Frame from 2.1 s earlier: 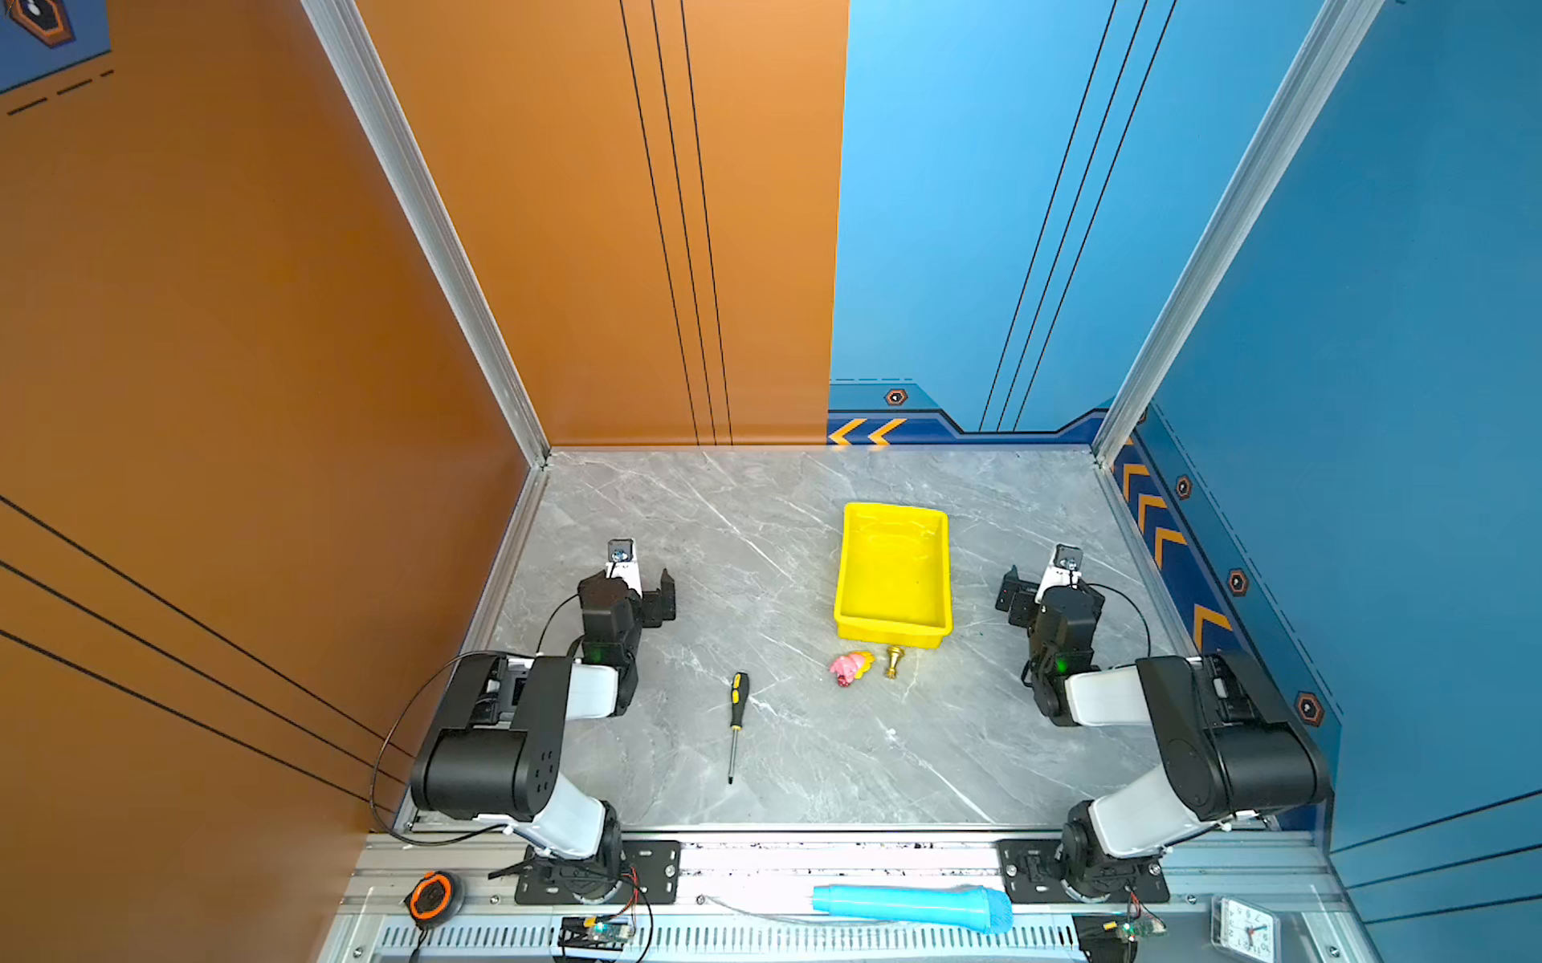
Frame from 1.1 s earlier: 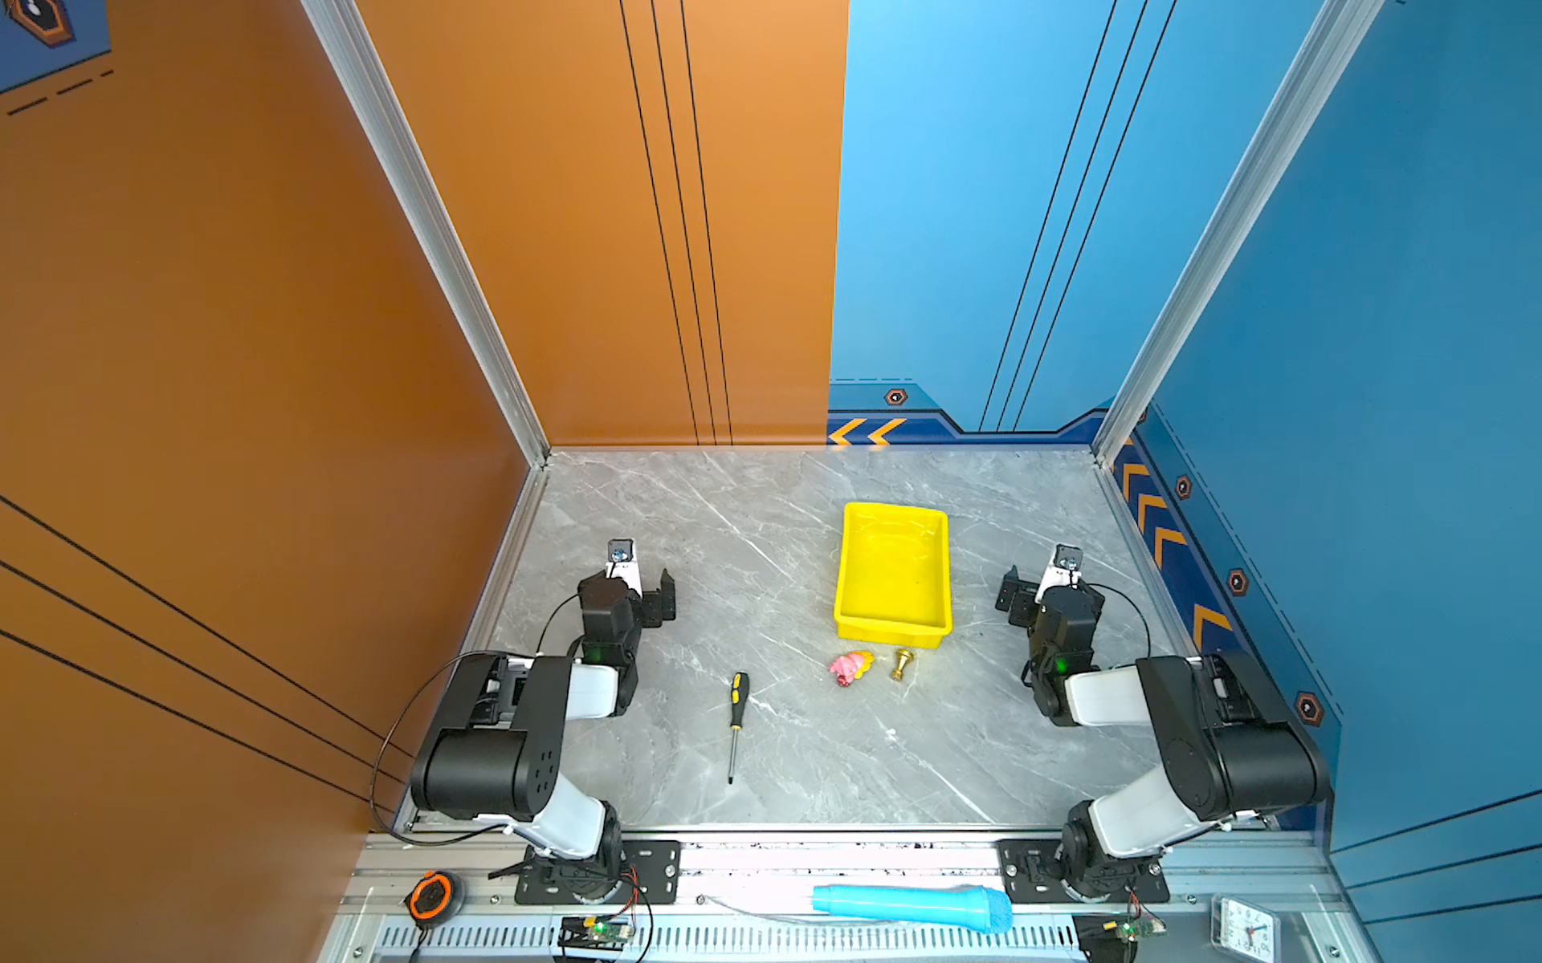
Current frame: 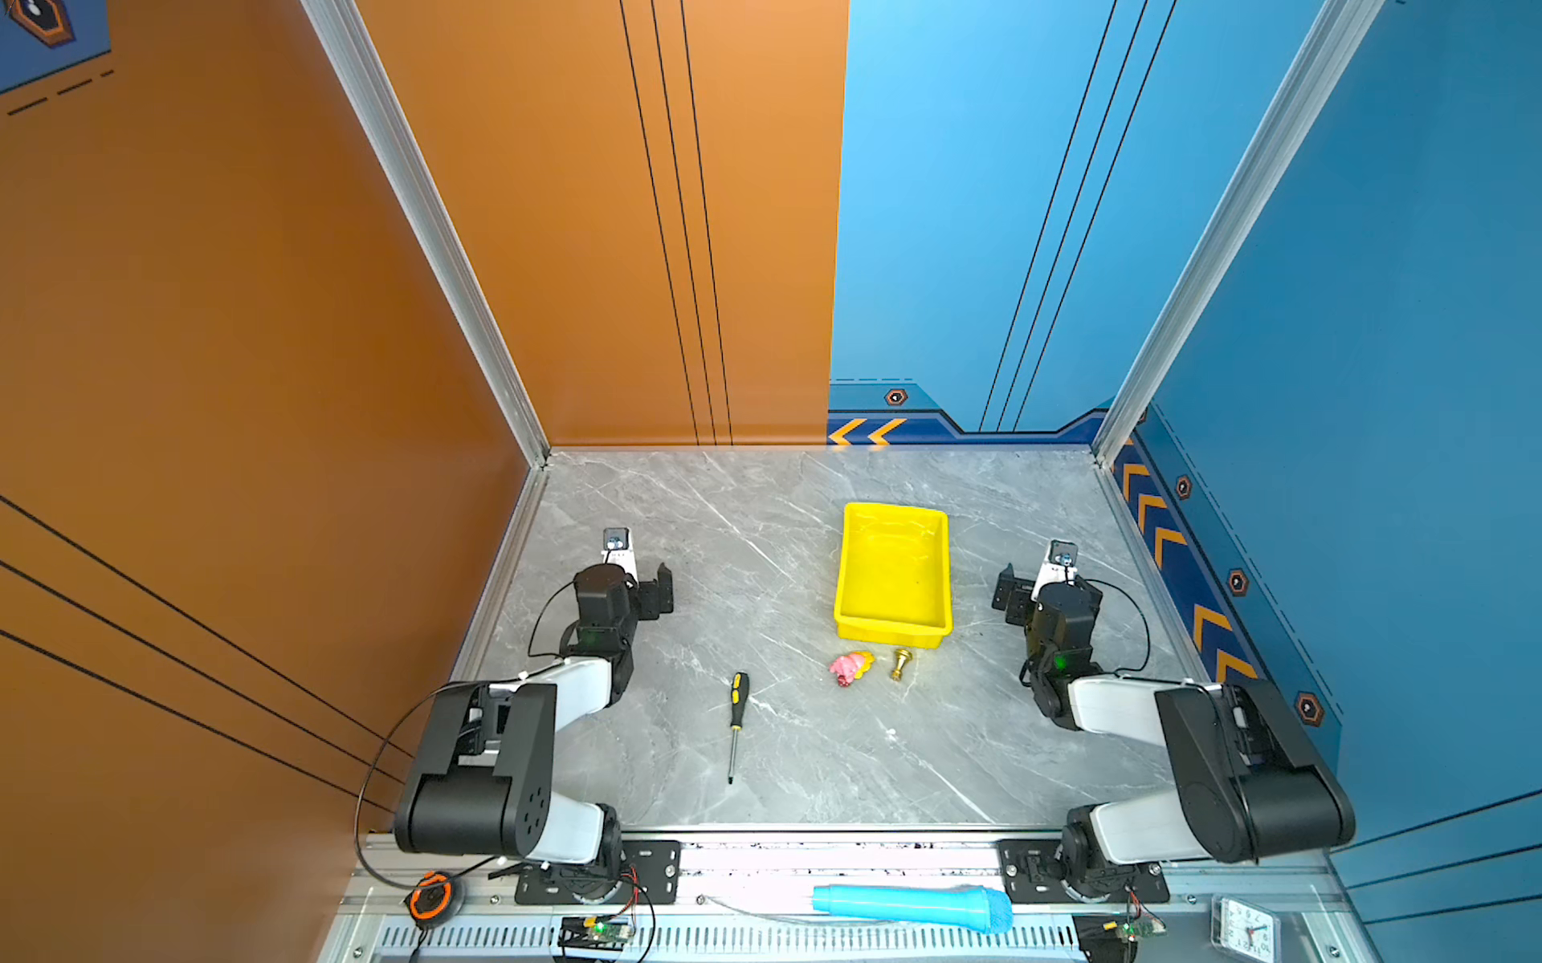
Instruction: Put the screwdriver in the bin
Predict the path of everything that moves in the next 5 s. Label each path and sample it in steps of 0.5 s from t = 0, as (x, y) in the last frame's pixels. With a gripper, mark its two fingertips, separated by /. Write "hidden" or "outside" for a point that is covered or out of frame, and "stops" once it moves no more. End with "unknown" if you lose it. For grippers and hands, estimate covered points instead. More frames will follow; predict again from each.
black and yellow screwdriver: (735, 722) (735, 722) (735, 722) (735, 722) (735, 722) (735, 722) (743, 720) (750, 708) (765, 650) (830, 584) (889, 543)
robot's left gripper: (603, 568)/(662, 566) (597, 573)/(658, 564) (609, 622)/(670, 607) (616, 630)/(675, 612) (600, 645)/(656, 618) (602, 649)/(658, 620) (604, 652)/(658, 622) (607, 650)/(661, 621) (620, 642)/(675, 620) (684, 617)/(740, 617) (768, 596)/(821, 618)
robot's right gripper: (1011, 567)/(1074, 578) (998, 542)/(1066, 556) (919, 599)/(984, 611) (790, 637)/(853, 641) (723, 692)/(782, 690) (724, 703)/(763, 700) (738, 700)/(757, 698) (741, 697)/(755, 694) (741, 647)/(755, 644) (828, 555)/(842, 555) (900, 515)/(914, 517)

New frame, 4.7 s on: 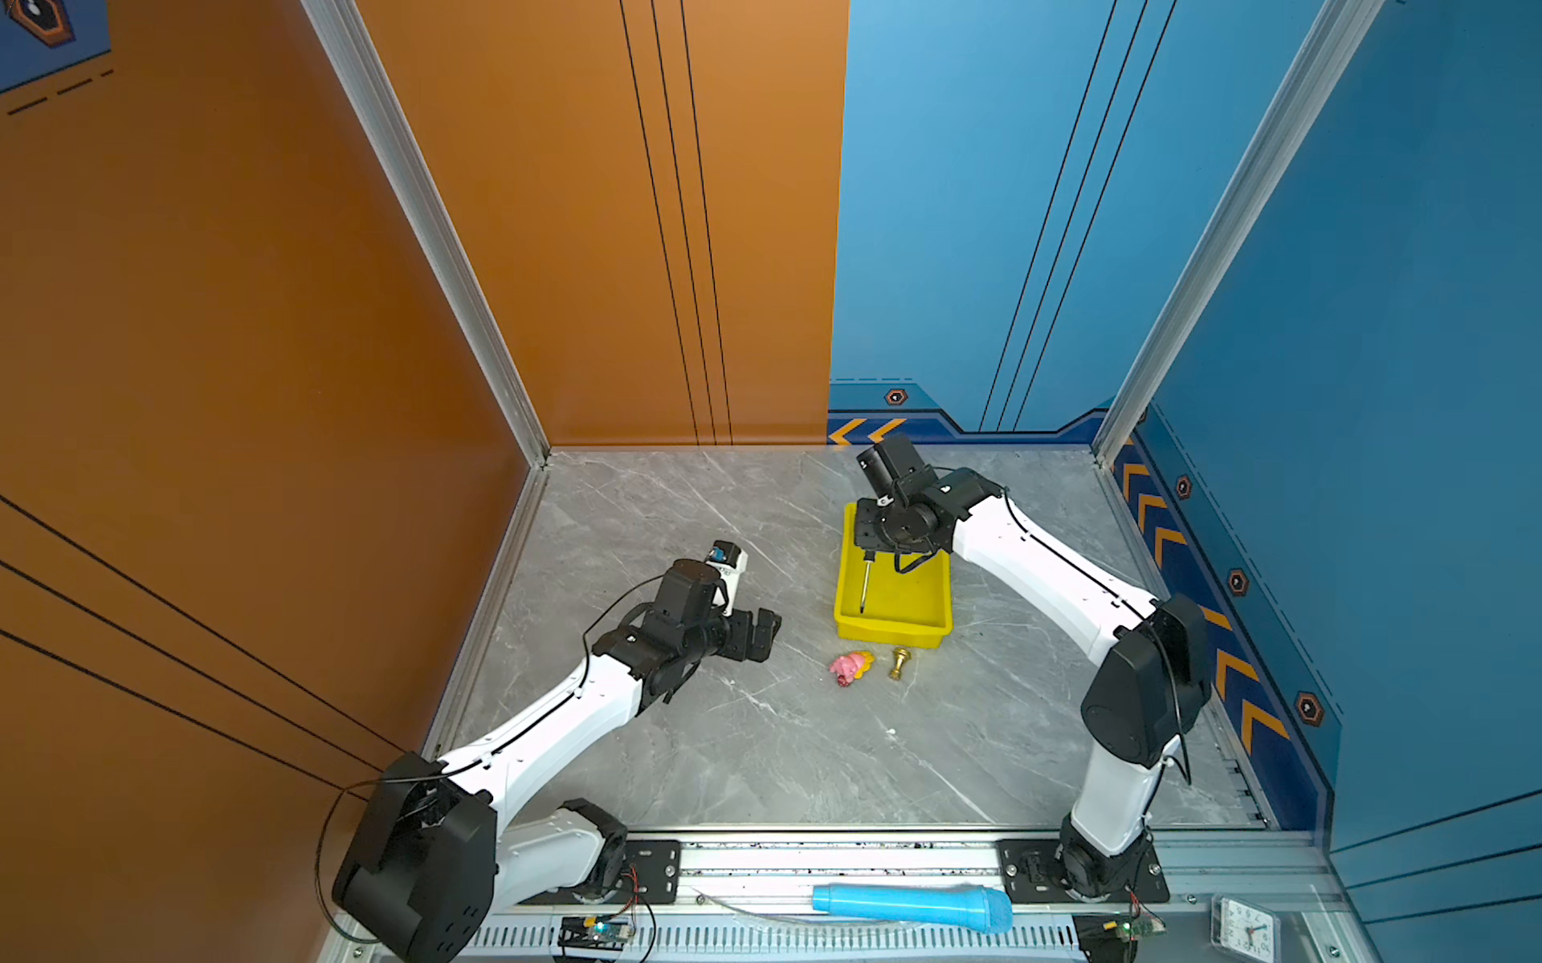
black and yellow screwdriver: (870, 556) (901, 534) (889, 554) (889, 570) stops
robot's left gripper: (725, 608)/(779, 622) (787, 598)/(838, 624) (796, 595)/(847, 622) (795, 596)/(846, 622) (793, 592)/(844, 619) (778, 581)/(833, 606) (686, 597)/(748, 604) (606, 636)/(672, 625) (601, 636)/(670, 635) (597, 638)/(666, 639) (570, 645)/(642, 641)
robot's right gripper: (864, 533)/(878, 535) (897, 514)/(911, 516) (886, 534)/(899, 535) (884, 553)/(897, 554) (884, 558)/(896, 559) (873, 549)/(900, 550) (885, 506)/(925, 506) (953, 553)/(1005, 552) (1004, 577)/(1071, 580) (1029, 579)/(1104, 594) (1076, 614)/(1145, 648)

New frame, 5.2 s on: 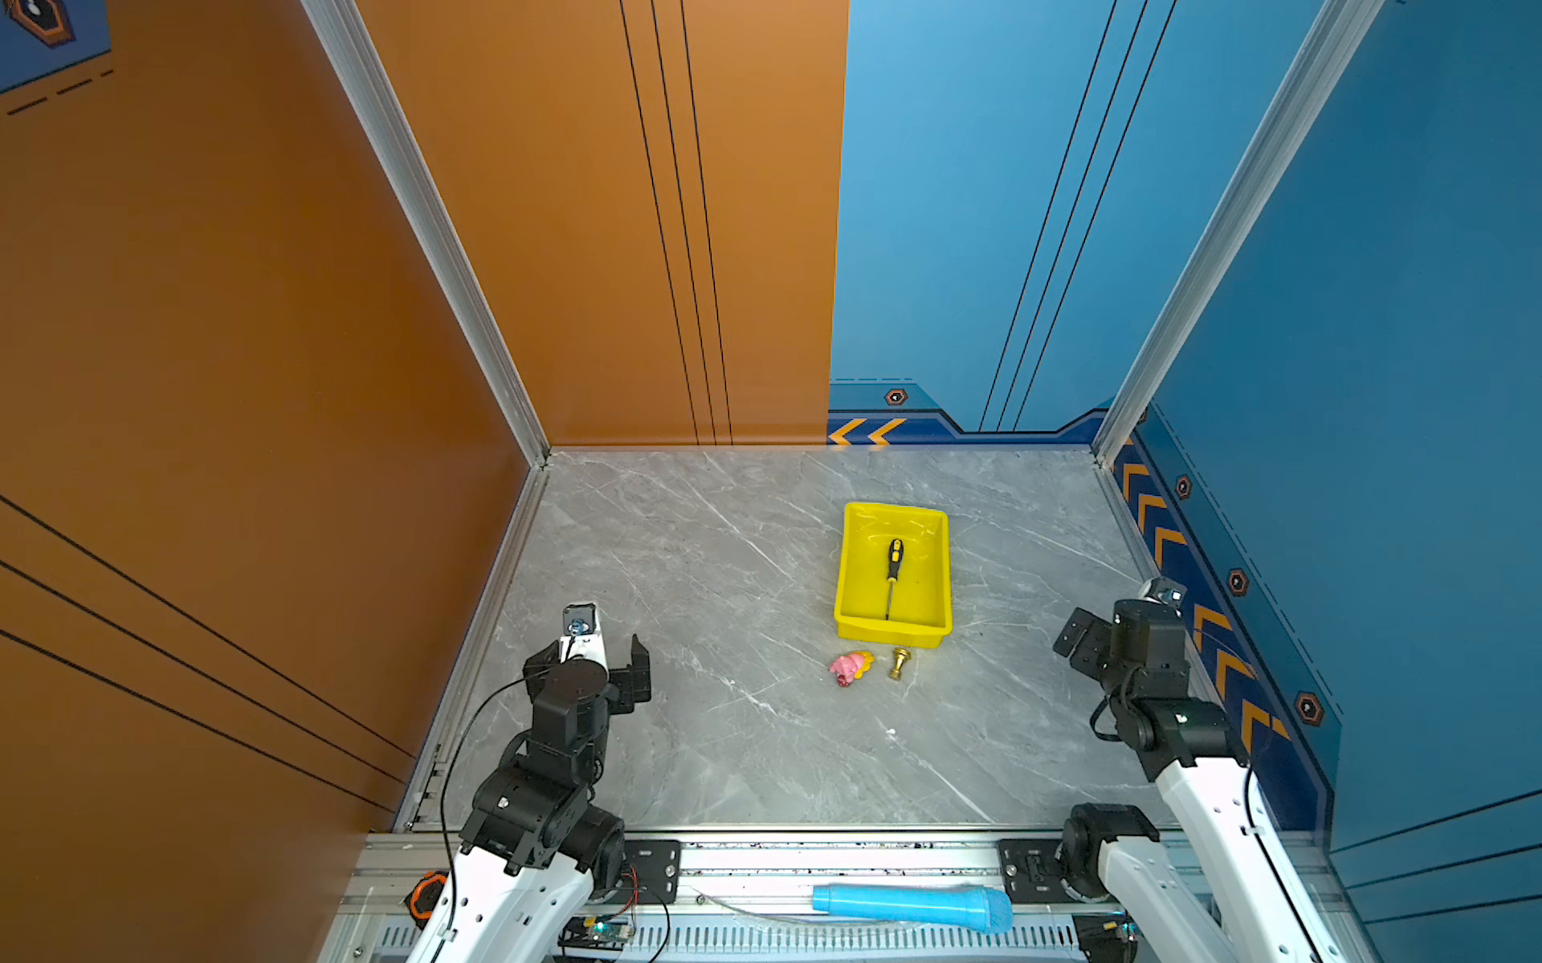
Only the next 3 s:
robot's left gripper: (561, 645)/(634, 640) (551, 653)/(621, 645) (555, 654)/(621, 643) (577, 624)/(639, 617) (589, 591)/(649, 586) (606, 578)/(663, 576) (609, 575)/(666, 575)
robot's right gripper: (1075, 620)/(1143, 654) (1060, 635)/(1131, 653) (1040, 634)/(1107, 647) (1016, 623)/(1081, 629) (992, 592)/(1053, 594) (994, 573)/(1055, 575) (1005, 573)/(1065, 580)

